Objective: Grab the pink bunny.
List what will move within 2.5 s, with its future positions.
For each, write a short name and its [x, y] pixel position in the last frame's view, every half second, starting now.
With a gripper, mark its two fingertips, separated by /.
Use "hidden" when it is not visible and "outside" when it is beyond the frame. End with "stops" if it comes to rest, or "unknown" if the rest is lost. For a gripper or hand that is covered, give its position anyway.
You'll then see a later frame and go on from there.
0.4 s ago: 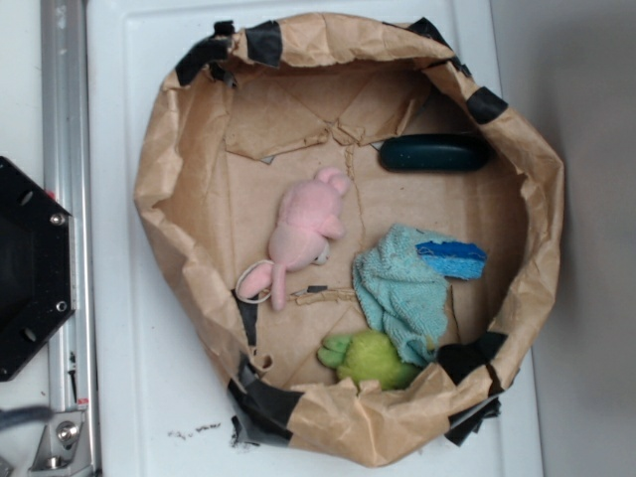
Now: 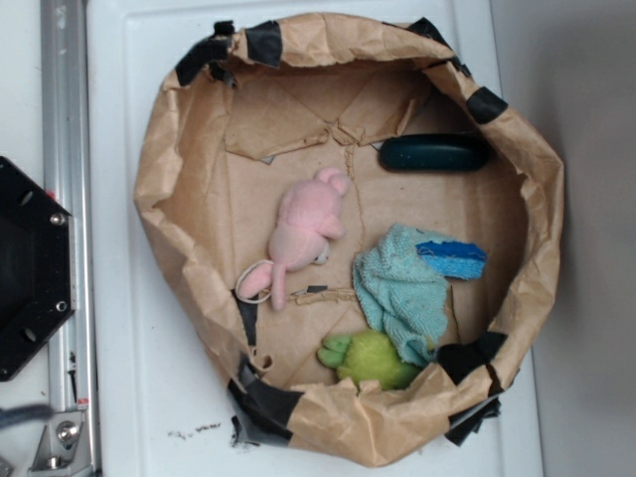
pink plush bunny: [300, 231] [300, 231] [300, 231] [300, 231] [278, 231] [255, 231]
black robot gripper: outside outside outside [276, 196]/[343, 217] [260, 203]/[314, 220] [243, 210]/[285, 224]

